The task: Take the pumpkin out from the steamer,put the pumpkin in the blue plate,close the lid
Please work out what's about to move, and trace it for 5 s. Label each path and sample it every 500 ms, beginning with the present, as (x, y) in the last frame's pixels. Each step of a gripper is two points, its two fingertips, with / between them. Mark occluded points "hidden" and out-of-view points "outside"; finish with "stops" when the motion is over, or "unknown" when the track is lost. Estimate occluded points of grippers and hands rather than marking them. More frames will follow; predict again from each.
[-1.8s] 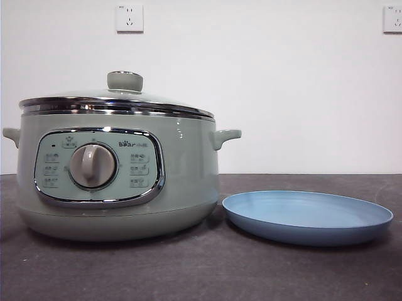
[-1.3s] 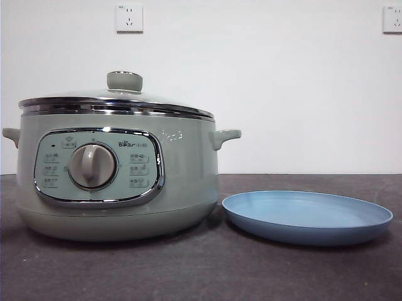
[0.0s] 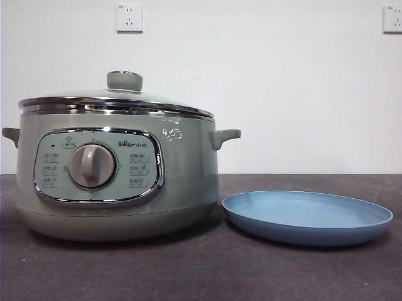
glass lid with knob: (117, 100) (117, 100) (117, 100) (117, 100) (117, 100) (117, 100) (108, 70) (78, 12) hidden hidden (30, 1)
left gripper: outside (32, 8)/(46, 0) (99, 27)/(131, 5) (119, 82)/(156, 73) (117, 88)/(145, 85) (117, 88)/(143, 87) (108, 53)/(132, 50) outside outside outside outside
right gripper: outside (386, 12)/(388, 16) (387, 15)/(390, 19) (391, 20)/(393, 24) (391, 20)/(393, 24) (391, 21)/(394, 26) (383, 15)/(385, 19) (310, 25)/(312, 29) (206, 46)/(235, 55) (115, 81)/(171, 95) (103, 141)/(158, 146)

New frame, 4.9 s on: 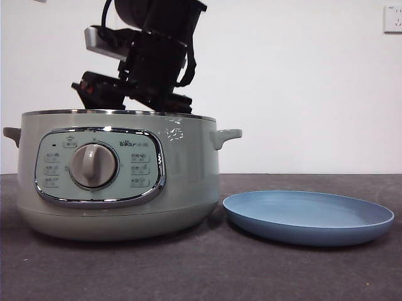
glass lid with knob: (35, 0) (14, 3) hidden hidden (72, 0) (69, 3) (89, 52) (114, 96) (120, 102) stops
orange toy pumpkin: hidden (142, 85) (290, 79) (321, 136) (308, 201) stops
left gripper: outside outside outside outside outside outside (84, 33)/(112, 29) (114, 83)/(140, 81) (119, 91)/(145, 89) (114, 91)/(141, 88) (96, 84)/(127, 78)
right gripper: (100, 157)/(157, 163) (117, 79)/(167, 81) (263, 80)/(317, 68) (292, 139)/(348, 128) (278, 203)/(333, 194) (277, 160)/(334, 159) (296, 29)/(354, 44) (313, 1)/(365, 18) (311, 3)/(370, 20) (312, 5)/(371, 22) (314, 8)/(371, 24)

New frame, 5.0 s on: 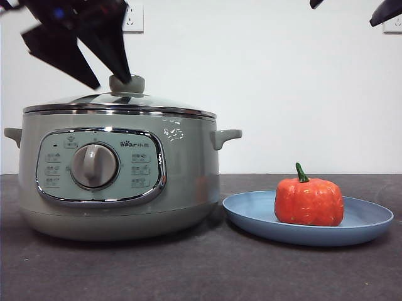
left gripper: (97, 87)/(128, 82) (74, 5)/(99, 0) (21, 12)/(27, 8) (14, 32)/(18, 27) outside outside outside outside outside outside outside
right gripper: (313, 8)/(372, 24) (340, 19)/(358, 23) (374, 11)/(379, 15) (397, 19)/(399, 24) (398, 20)/(400, 26) (398, 20)/(400, 26) (399, 22)/(401, 27) (401, 25)/(401, 29) (401, 25)/(401, 29) outside outside

